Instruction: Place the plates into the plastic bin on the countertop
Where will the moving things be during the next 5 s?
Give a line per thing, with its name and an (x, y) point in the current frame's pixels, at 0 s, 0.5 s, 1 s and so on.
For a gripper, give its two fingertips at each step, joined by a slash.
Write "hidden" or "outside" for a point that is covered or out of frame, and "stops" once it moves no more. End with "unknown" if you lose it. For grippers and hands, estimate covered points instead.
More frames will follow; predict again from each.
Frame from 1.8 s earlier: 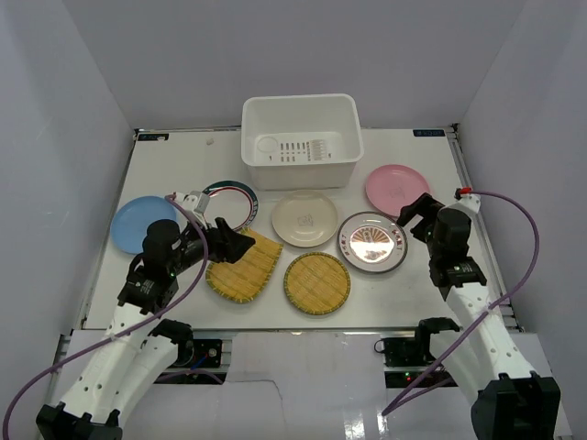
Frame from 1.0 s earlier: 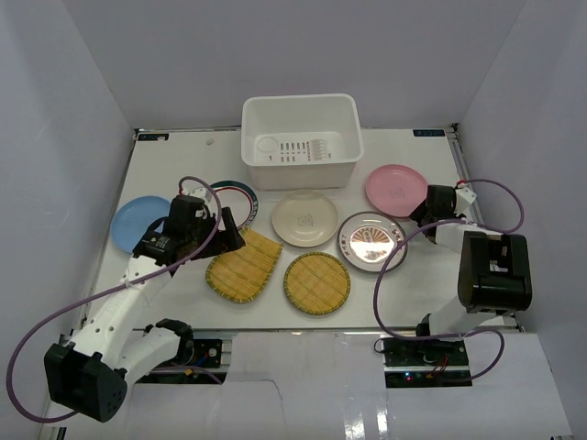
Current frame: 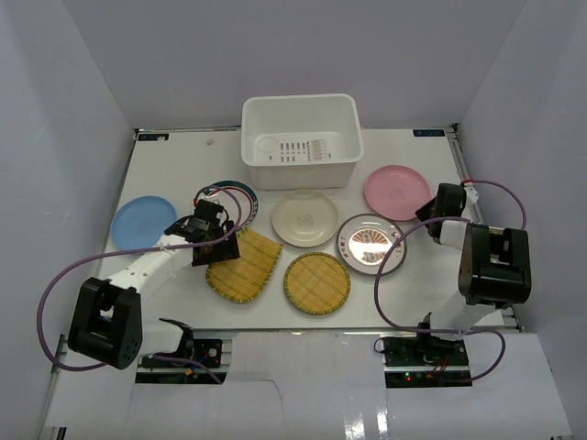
pink plate: (397, 192) (371, 138) (330, 130) (312, 143) (313, 145) hidden hidden hidden hidden hidden hidden
scoop-shaped woven bamboo plate: (243, 265) (255, 250) (260, 238) (272, 184) (293, 127) (305, 129) (306, 143) stops
white plate with orange sunburst: (371, 245) (371, 250) (371, 252) (371, 252) (371, 252) (371, 252) (370, 251) (378, 241) (364, 200) (327, 148) (297, 136)
beige plate: (305, 218) (312, 214) stops
robot's left gripper: (210, 261)/(235, 256) (225, 262)/(229, 261) (233, 249)/(233, 249) (243, 189)/(243, 189) (268, 131)/(268, 131) (275, 122)/(293, 112) (225, 204)/(246, 194) (203, 251)/(222, 231) (206, 244)/(219, 227) (210, 228)/(211, 226) (206, 218)/(207, 217)
robot's right gripper: (422, 211)/(422, 211) (436, 159)/(436, 159) (346, 107)/(347, 107) (337, 128)/(352, 128) (381, 225)/(395, 229) (392, 253)/(417, 267) (395, 258)/(407, 267) (403, 249)/(404, 249) (411, 193)/(411, 193) (348, 126)/(348, 127) (318, 121)/(336, 127)

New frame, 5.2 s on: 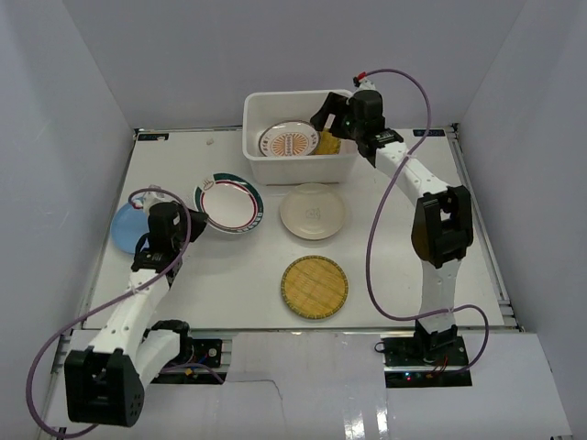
white plate with green and red rim: (228, 203) (246, 163) (289, 123) (302, 135) (306, 138) (306, 138) (305, 138) (300, 138) stops
round woven bamboo plate: (315, 287) (315, 287) (315, 287) (315, 287) (312, 278) (320, 160) (309, 136) (298, 137) stops
beige plate: (313, 212) (313, 212) (313, 212) (313, 212) (313, 212) (313, 212) (313, 212) (313, 212) (308, 220) (325, 126) (320, 125)
robot's left gripper: (205, 216)/(206, 214) (214, 176)/(215, 175) (260, 126)/(261, 125) (265, 130)/(280, 117) (239, 193)/(258, 183) (239, 252)/(256, 240) (256, 245)/(272, 232) (278, 226)/(288, 219) (279, 230)/(279, 230) (291, 132)/(291, 132) (269, 133)/(289, 123)
robot's right gripper: (313, 119)/(335, 125) (355, 199)/(357, 199) (342, 272)/(360, 272) (336, 278)/(345, 278) (335, 273)/(336, 273) (349, 159)/(349, 159) (324, 117)/(337, 123) (339, 141)/(356, 142) (354, 214)/(371, 214) (365, 268)/(365, 268) (349, 266)/(355, 266)

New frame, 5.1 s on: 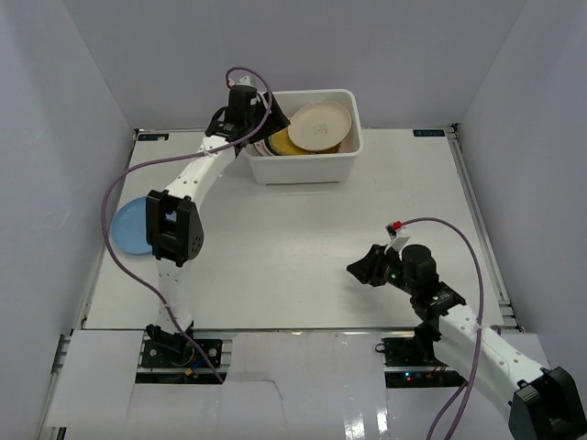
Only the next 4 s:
blue plate: (144, 225) (144, 225) (144, 225) (145, 224) (150, 223) (213, 249) (289, 173) (306, 119) (296, 125)
robot's left gripper: (269, 131)/(289, 121) (213, 168)/(238, 170) (199, 208)/(224, 212) (201, 220)/(224, 224) (196, 221)/(222, 215) (188, 206)/(216, 199) (192, 207)/(221, 202) (198, 220)/(227, 217) (200, 216)/(229, 215)
robot's right gripper: (347, 267)/(354, 266) (254, 257)/(269, 251) (171, 231)/(195, 225) (173, 223)/(185, 224) (182, 228)/(182, 228) (244, 234)/(244, 234) (331, 171)/(331, 171) (340, 104)/(345, 105) (341, 119)/(366, 119)

